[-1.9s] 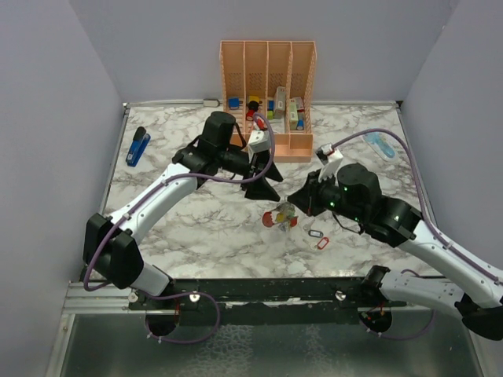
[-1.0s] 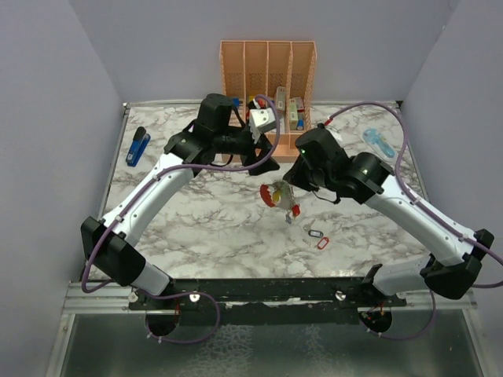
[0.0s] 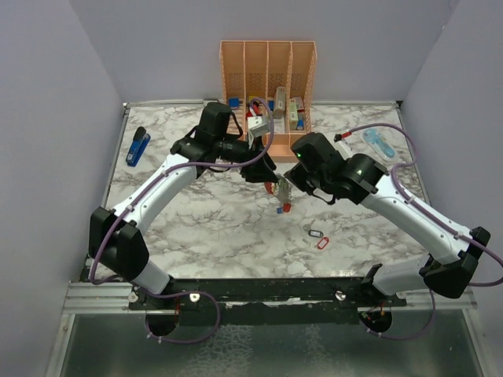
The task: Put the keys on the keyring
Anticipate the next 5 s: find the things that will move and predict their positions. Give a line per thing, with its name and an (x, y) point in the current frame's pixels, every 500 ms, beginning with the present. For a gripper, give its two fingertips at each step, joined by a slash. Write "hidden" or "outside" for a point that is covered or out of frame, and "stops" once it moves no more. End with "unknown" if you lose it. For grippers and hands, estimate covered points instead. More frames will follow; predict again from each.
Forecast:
metal keyring holder with red handle and tagged keys: (281, 191) (281, 189) (276, 188) (277, 189) (277, 189) (278, 189) (276, 192) (273, 194) (270, 195) (267, 197) (265, 198)
robot's left gripper: (277, 168)/(278, 179) (279, 168)/(280, 175) (280, 173)/(280, 174) (278, 177)/(278, 177) (277, 174)/(277, 174) (273, 165)/(274, 171) (268, 170)/(266, 184) (270, 170)/(266, 188) (273, 170)/(268, 188) (273, 176)/(268, 193) (273, 178)/(270, 190)
robot's right gripper: (287, 174)/(288, 176) (284, 171)/(285, 173) (284, 171)/(284, 172) (284, 171)/(285, 172) (283, 172)/(283, 173) (283, 173)/(283, 174) (282, 175)/(283, 176) (280, 177)/(281, 178) (275, 179)/(276, 180) (272, 179)/(272, 180) (269, 180)/(270, 181)

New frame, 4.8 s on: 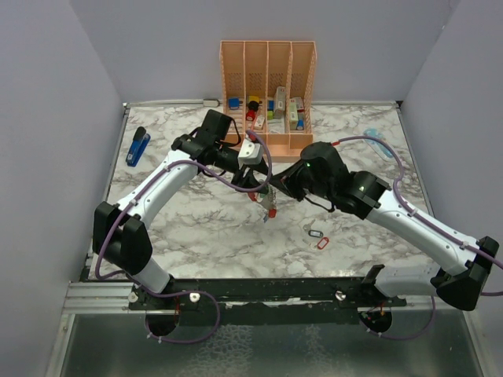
metal keyring holder with red handle and tagged keys: (265, 198) (265, 197) (266, 197) (266, 196) (265, 198) (262, 202) (261, 218) (260, 227) (263, 237) (266, 240) (269, 239)
robot's left gripper: (273, 176)/(269, 191) (272, 181)/(270, 190) (271, 184)/(270, 189) (271, 186)/(270, 189) (269, 190)/(268, 193) (267, 194)/(265, 197) (266, 212)/(265, 215) (264, 221)/(262, 224) (270, 233)/(268, 236) (274, 242)/(272, 245) (278, 235)/(275, 238)
robot's right gripper: (269, 180)/(270, 181) (269, 179)/(269, 180) (269, 179)/(269, 180) (268, 179)/(269, 180) (267, 173)/(273, 184) (289, 167)/(305, 173) (278, 207)/(288, 192) (276, 221)/(279, 205) (277, 233)/(276, 217) (282, 244)/(279, 231) (277, 243)/(274, 228)

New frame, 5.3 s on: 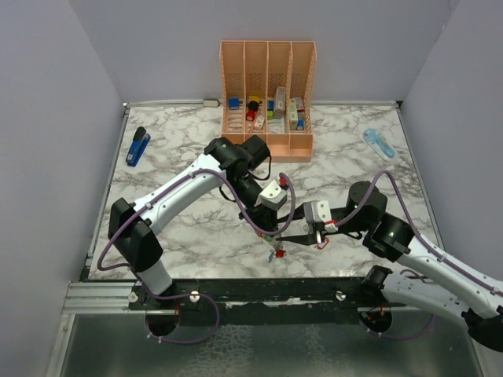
robot's left gripper: (277, 233)/(275, 236) (278, 237)/(276, 239) (276, 237)/(274, 240) (277, 241)/(275, 243) (277, 242)/(275, 244) (277, 242)/(275, 244) (277, 242)/(275, 244) (278, 241)/(275, 244) (278, 241)/(275, 243) (282, 235)/(279, 237) (286, 226)/(283, 230)
robot's right gripper: (276, 238)/(274, 223) (276, 234)/(275, 224) (279, 236)/(277, 224) (279, 234)/(278, 224) (278, 234)/(277, 224) (280, 235)/(279, 228) (280, 239)/(279, 233) (279, 241)/(278, 236) (278, 240)/(278, 239) (282, 236)/(282, 235) (285, 232)/(285, 230)

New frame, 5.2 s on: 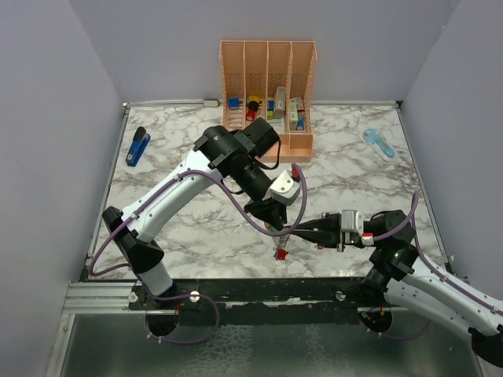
metal keyring holder with red handle and tagged keys: (277, 239) (282, 231) (284, 218) (288, 210) (292, 202) (295, 195) (299, 189) (302, 183) stops
robot's left gripper: (286, 224)/(283, 228) (289, 194)/(286, 200) (287, 185)/(285, 192) (277, 172)/(276, 178) (283, 165)/(280, 177) (292, 157)/(291, 171) (298, 149)/(297, 165) (298, 152)/(297, 168) (299, 150)/(298, 166) (304, 155)/(303, 166) (305, 155)/(304, 166)
robot's right gripper: (285, 231)/(285, 229) (290, 219)/(290, 218) (290, 206)/(290, 205) (292, 192)/(293, 190) (297, 179)/(298, 178) (304, 166)/(305, 165) (308, 157)/(309, 157) stops

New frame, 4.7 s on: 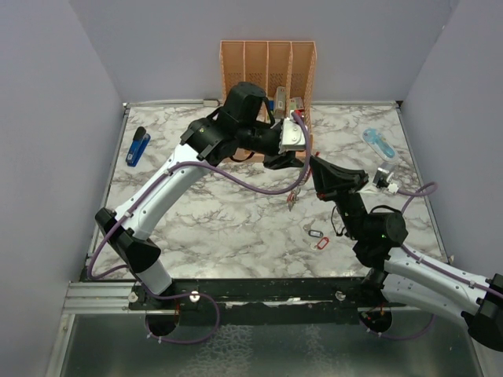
metal keyring holder with red handle and tagged keys: (301, 180) (301, 181) (306, 185) (305, 184) (300, 180) (297, 185) (294, 182) (275, 195) (262, 195) (258, 197) (257, 198)
robot's left gripper: (305, 152)/(304, 165) (305, 159)/(305, 164) (306, 164)/(306, 164) (305, 164)/(305, 164) (305, 164)/(305, 164) (303, 161)/(303, 161) (298, 171)/(298, 171) (272, 173)/(272, 173) (243, 191)/(243, 191) (227, 185)/(227, 191) (230, 188)/(230, 198)
robot's right gripper: (310, 156)/(311, 155) (308, 156)/(309, 156) (308, 155)/(309, 154) (307, 155)/(308, 154) (308, 158)/(309, 157) (310, 161)/(314, 159) (321, 168)/(341, 171) (310, 187)/(334, 191) (297, 216)/(319, 218) (301, 228)/(320, 228) (277, 211)/(290, 208)

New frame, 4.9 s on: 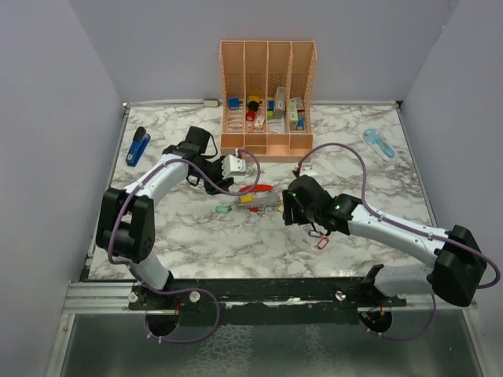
metal keyring holder with red handle and tagged keys: (257, 198) (257, 198) (260, 197) (260, 197) (260, 197) (261, 197) (262, 206) (259, 209) (255, 214) (251, 213) (250, 212)
robot's left gripper: (228, 182)/(229, 192) (238, 199)/(238, 209) (247, 204)/(246, 212) (247, 204)/(245, 210) (248, 208)/(248, 210) (251, 200)/(250, 201) (257, 205)/(257, 205) (250, 204)/(250, 205) (242, 210)/(240, 217) (238, 189)/(238, 197) (233, 187)/(233, 195)
robot's right gripper: (285, 216)/(301, 213) (271, 207)/(281, 204) (284, 213)/(295, 210) (292, 213)/(302, 211) (293, 217)/(304, 215) (293, 217)/(304, 215) (292, 217)/(303, 215) (295, 219)/(307, 218) (292, 224)/(305, 222) (270, 221)/(280, 218) (256, 226)/(263, 225)

